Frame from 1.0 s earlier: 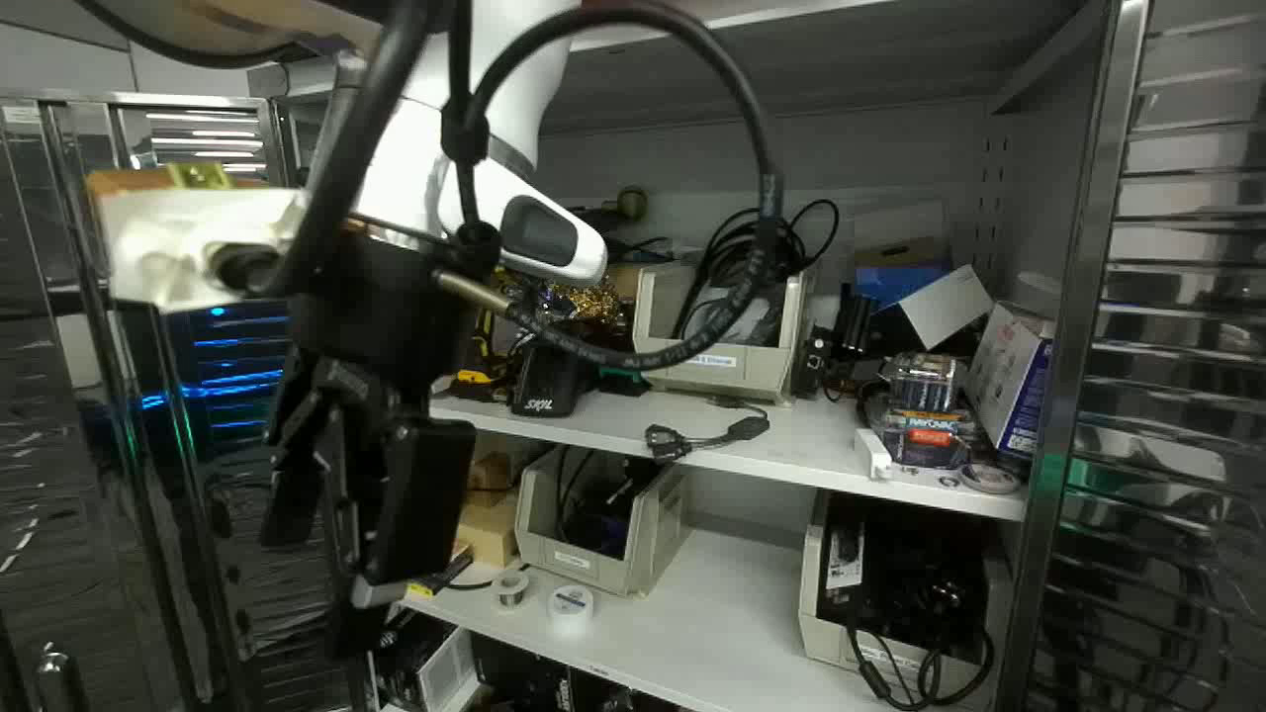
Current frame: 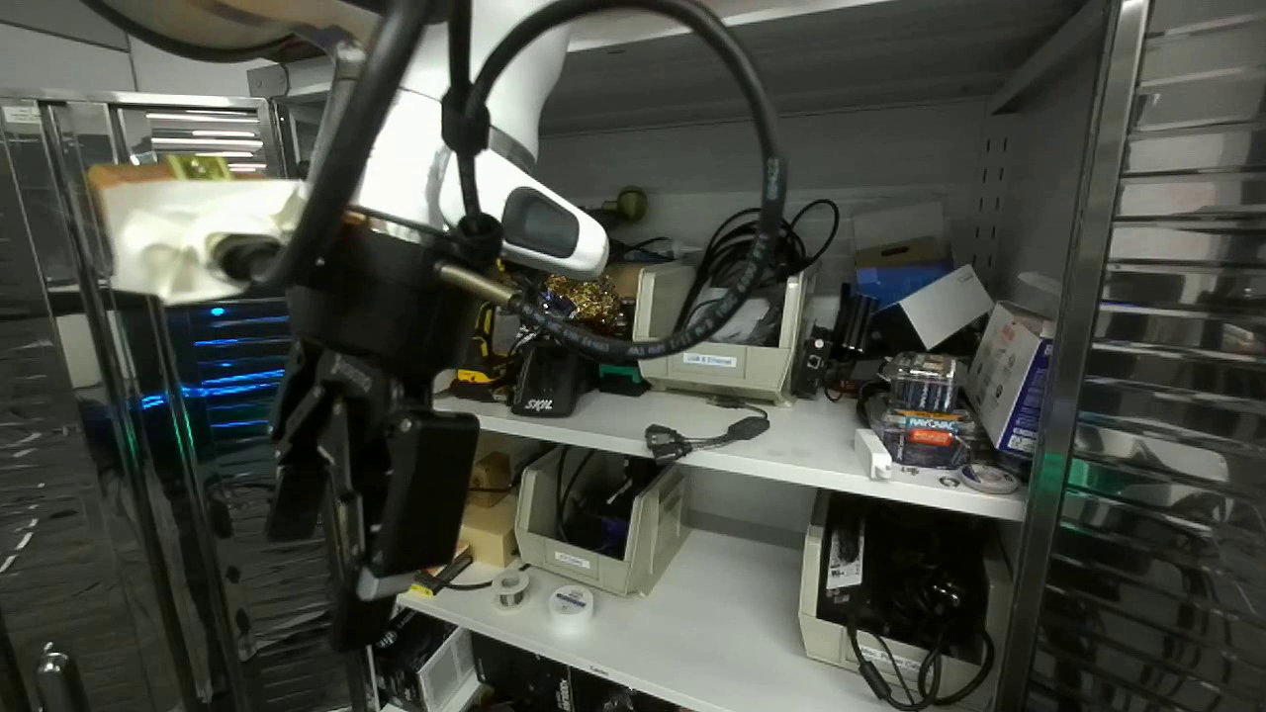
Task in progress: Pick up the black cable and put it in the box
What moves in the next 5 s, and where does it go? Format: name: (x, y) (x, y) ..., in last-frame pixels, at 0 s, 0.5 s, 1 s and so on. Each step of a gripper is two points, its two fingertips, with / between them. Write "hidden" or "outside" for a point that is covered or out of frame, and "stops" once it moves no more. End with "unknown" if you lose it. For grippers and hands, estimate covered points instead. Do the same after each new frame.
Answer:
short black adapter cable: (704, 437) (704, 437) (704, 437) (704, 437) (704, 438) (702, 439) (701, 440) (693, 435) (682, 425) (669, 402) (665, 352)
gripper: (359, 641)/(294, 544) (486, 699)/(412, 595) (699, 611)/(618, 548) (780, 471)/(703, 439) (788, 436)/(718, 410) (787, 435)/(721, 411) (773, 426)/(730, 417) (771, 422)/(746, 421) (784, 433)/(756, 432) (737, 383)/(710, 377) (745, 303)/(718, 295)

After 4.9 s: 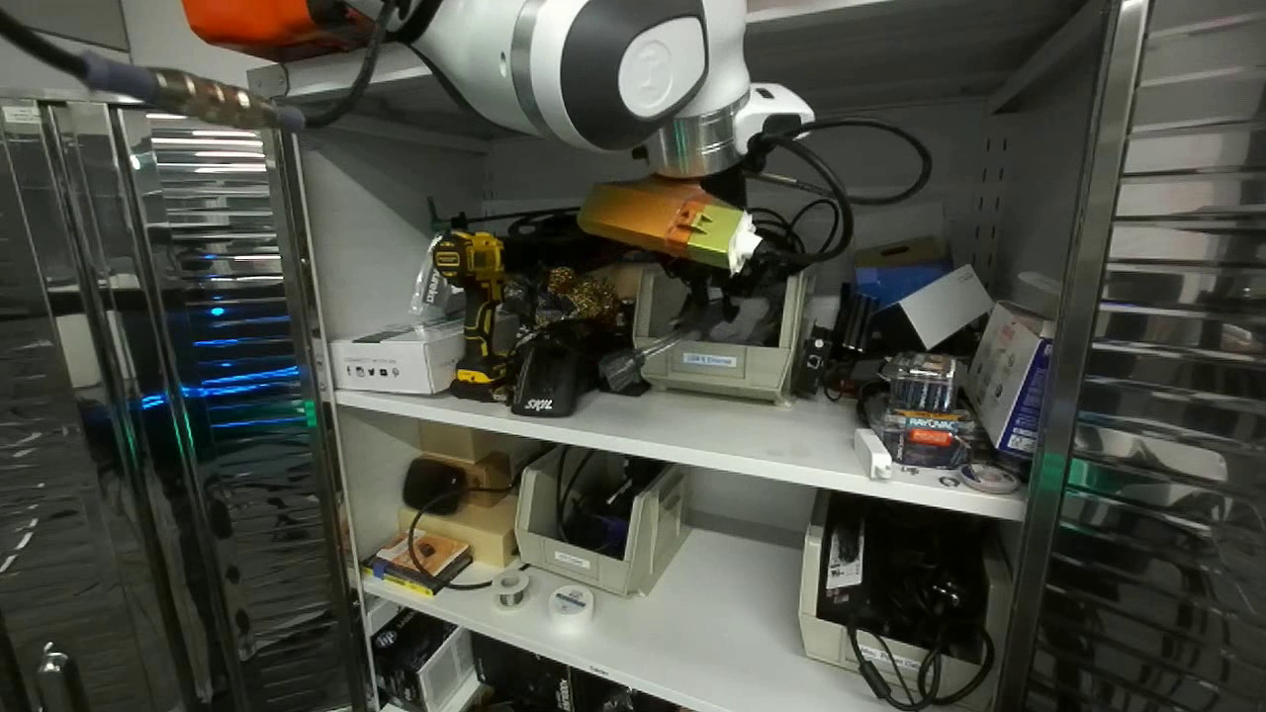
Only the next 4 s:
short black adapter cable: (657, 348) (689, 363) (696, 334) (704, 319) (716, 324) stops
gripper: (733, 318)/(706, 310) (769, 322)/(744, 315) (760, 295)/(740, 285) (777, 269)/(757, 259) (771, 283)/(753, 272) (759, 273)/(736, 261) (779, 273)/(726, 251) (749, 300)/(690, 276) (704, 365)/(631, 331)

